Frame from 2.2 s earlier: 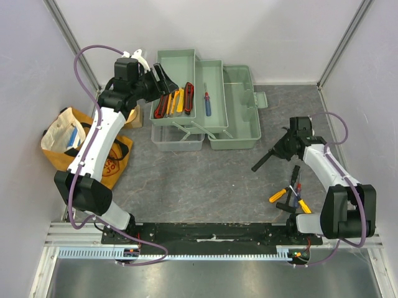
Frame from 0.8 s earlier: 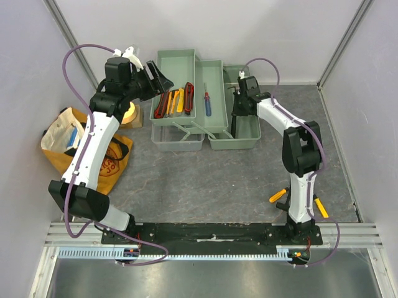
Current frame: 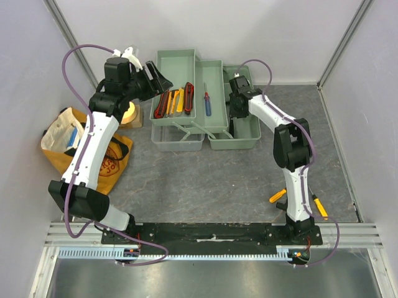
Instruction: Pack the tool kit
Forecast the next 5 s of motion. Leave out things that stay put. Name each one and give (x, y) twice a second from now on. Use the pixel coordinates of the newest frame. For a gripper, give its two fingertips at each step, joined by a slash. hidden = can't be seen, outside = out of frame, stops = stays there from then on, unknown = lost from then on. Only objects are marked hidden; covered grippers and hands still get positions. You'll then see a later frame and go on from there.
orange-handled screwdriver: (281, 193) (281, 193) (281, 193) (281, 193) (280, 193) (277, 180) (245, 133) (213, 99) (201, 109) (196, 114) (196, 114)
robot's left gripper: (158, 90)/(171, 84) (159, 94)/(172, 89) (160, 101)/(173, 95) (160, 102)/(173, 97) (160, 102)/(173, 97) (160, 102)/(172, 97) (157, 100)/(170, 95) (155, 100)/(168, 95) stops
robot's right gripper: (233, 116)/(238, 116) (262, 107)/(269, 109) (277, 165)/(286, 171) (275, 186)/(283, 192) (278, 190)/(285, 197) (279, 190)/(279, 190) (252, 112)/(252, 112) (208, 101)/(208, 101) (202, 105)/(209, 106) (248, 105)/(261, 108) (273, 159)/(293, 167)

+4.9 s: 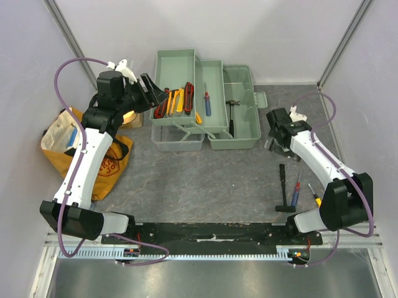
black mallet: (284, 189) (284, 189) (277, 186) (277, 182) (275, 174) (272, 126) (242, 109) (238, 118) (236, 122) stops
robot's right gripper: (274, 150)/(294, 158) (273, 178)/(291, 188) (278, 183)/(278, 183) (272, 173)/(282, 179) (277, 177)/(277, 177) (284, 107)/(284, 107) (242, 104)/(242, 104) (237, 115)/(238, 115) (234, 108)/(245, 109) (284, 110)/(297, 118) (299, 162)/(312, 179)

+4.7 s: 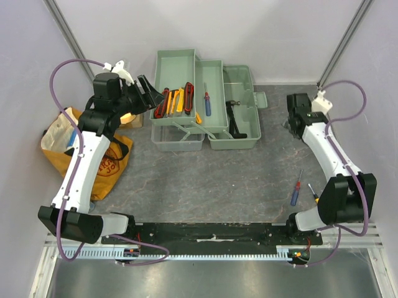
blue and red screwdriver: (297, 189) (297, 189) (297, 189) (297, 189) (297, 189) (297, 189) (297, 189) (297, 189) (288, 190) (276, 193) (272, 196)
robot's left gripper: (150, 102)/(164, 97) (153, 104)/(167, 99) (154, 100)/(167, 95) (155, 100)/(168, 94) (154, 99)/(167, 94) (153, 103)/(166, 98) (156, 107)/(169, 102) (173, 111)/(184, 109) (216, 135)/(224, 142) (234, 155)/(242, 165) (258, 177)/(258, 192)
robot's right gripper: (293, 128)/(308, 139) (304, 168)/(313, 186) (311, 177)/(316, 196) (313, 183)/(314, 195) (312, 182)/(312, 183) (311, 177)/(313, 182) (326, 177)/(329, 184) (315, 192)/(317, 197) (288, 183)/(290, 186) (281, 182)/(284, 184) (294, 167)/(298, 173)

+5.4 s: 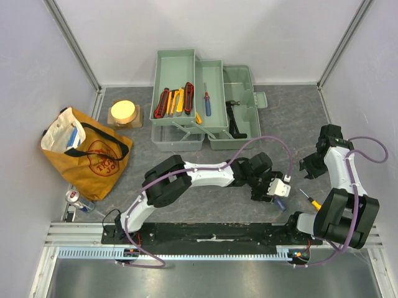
blue and red screwdriver: (274, 196) hidden hidden hidden hidden (223, 91) (221, 92) (215, 99) (215, 104) (218, 107) (220, 109)
robot's left gripper: (274, 186)/(269, 201) (281, 192)/(277, 200) (278, 197)/(273, 204) (273, 200)/(273, 200) (240, 175)/(240, 175) (229, 119)/(229, 119) (223, 88)/(223, 88) (216, 101)/(216, 101) (210, 103)/(216, 102) (207, 96)/(215, 95) (192, 87)/(205, 87)
robot's right gripper: (302, 171)/(306, 177) (304, 166)/(308, 172) (303, 165)/(307, 171) (302, 166)/(306, 172) (306, 162)/(310, 168) (304, 155)/(309, 166) (302, 158)/(306, 167) (300, 160)/(305, 171) (300, 161)/(305, 172) (303, 163)/(310, 180) (315, 178)/(315, 197)

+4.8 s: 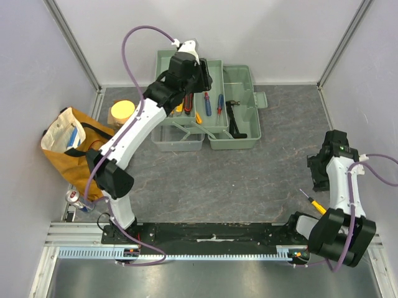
yellow and black screwdriver: (314, 203) (314, 203) (314, 203) (315, 202) (317, 198) (295, 162) (267, 115) (238, 87) (216, 96) (212, 101) (212, 102)
robot's left gripper: (200, 81)/(211, 80) (192, 98)/(204, 98) (189, 98)/(201, 97) (182, 96)/(193, 94) (180, 96)/(190, 94) (177, 94)/(187, 91) (168, 89)/(184, 85) (139, 77)/(158, 70) (129, 95)/(146, 86) (133, 104)/(145, 95) (147, 114)/(154, 109)
robot's right gripper: (310, 168)/(315, 189) (317, 187)/(315, 203) (319, 193)/(316, 206) (317, 199)/(314, 207) (317, 200)/(317, 201) (311, 184)/(310, 185) (294, 124)/(295, 125) (225, 84)/(226, 84) (218, 99)/(219, 99) (215, 96)/(223, 96) (254, 90)/(261, 92)

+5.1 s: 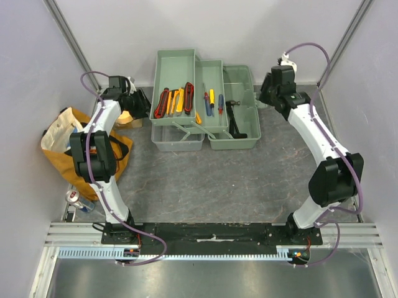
black claw hammer: (232, 118) (232, 118) (231, 118) (228, 119) (225, 120) (219, 125) (216, 128) (216, 129) hidden hidden hidden
black mallet: (236, 122) (236, 122) (235, 123) (232, 123) (228, 125) (221, 129) (218, 132) (218, 133) (218, 133) hidden hidden
blue and red screwdriver: (221, 109) (221, 109) (221, 109) (220, 109) (221, 110) (218, 115) (218, 118) (221, 121) hidden hidden hidden
green cantilever toolbox with clear lid: (206, 101) (206, 101) (206, 101) (202, 100) (198, 99) (195, 101) (195, 101) (199, 100) (204, 102) (210, 107) (213, 109)
robot's left gripper: (148, 115)/(155, 111) (155, 118)/(159, 116) (156, 120)/(156, 120) (148, 110)/(148, 110) (148, 101)/(148, 101) (150, 88)/(150, 88) (168, 82)/(168, 82) (183, 82)/(184, 83) (205, 88)/(212, 94) (224, 91)/(238, 100) (182, 92)/(196, 93)
robot's right gripper: (258, 94)/(265, 96) (263, 123)/(267, 125) (268, 131)/(271, 133) (258, 132)/(260, 133) (249, 130)/(250, 130) (238, 133)/(239, 134) (236, 137)/(236, 137) (236, 137)/(236, 138) (236, 137)/(236, 137) (246, 137)/(248, 139) (253, 127)/(259, 139)

